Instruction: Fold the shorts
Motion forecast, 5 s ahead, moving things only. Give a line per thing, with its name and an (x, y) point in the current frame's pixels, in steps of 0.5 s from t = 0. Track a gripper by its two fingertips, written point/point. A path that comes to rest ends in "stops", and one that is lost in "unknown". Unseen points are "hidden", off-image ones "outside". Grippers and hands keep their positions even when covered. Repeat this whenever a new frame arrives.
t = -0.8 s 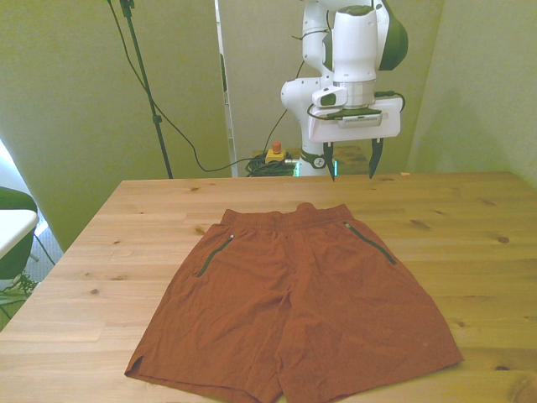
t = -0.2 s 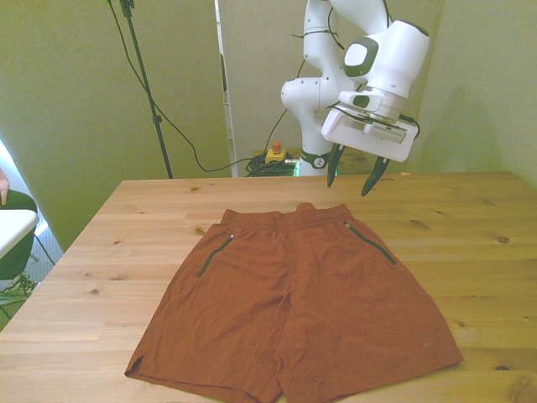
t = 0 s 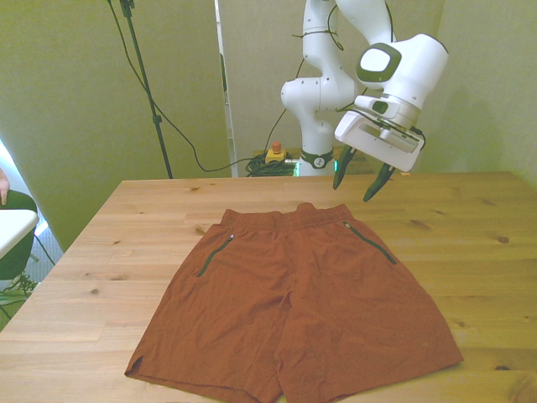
rust-orange shorts: (294, 309) (294, 309) (294, 309) (294, 309) (294, 309) (295, 308) (297, 305) (299, 298) (278, 298) (265, 300) (260, 301)
gripper: (336, 186)/(364, 197) (337, 189)/(358, 203) (319, 195)/(340, 209) (319, 201)/(340, 214) (330, 208)/(341, 214) (332, 211)/(334, 213) (337, 202)/(337, 202) (328, 192)/(328, 192) (277, 184)/(277, 184) (242, 196)/(242, 196) (236, 204)/(240, 205)

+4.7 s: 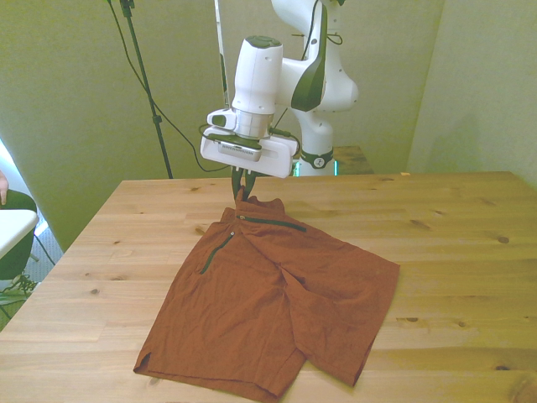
rust-orange shorts: (260, 301) (260, 301) (260, 301) (260, 301) (260, 301) (260, 301) (260, 301) (259, 301) (257, 301) (248, 303) (229, 307)
gripper: (240, 202)/(240, 202) (234, 204)/(243, 206) (219, 175)/(241, 181) (299, 220)/(331, 229) (367, 243)/(389, 250) (372, 250)/(392, 256) (355, 252)/(376, 259) (350, 264)/(364, 269) (357, 277)/(362, 278) (303, 252)/(303, 252) (197, 251)/(197, 251)

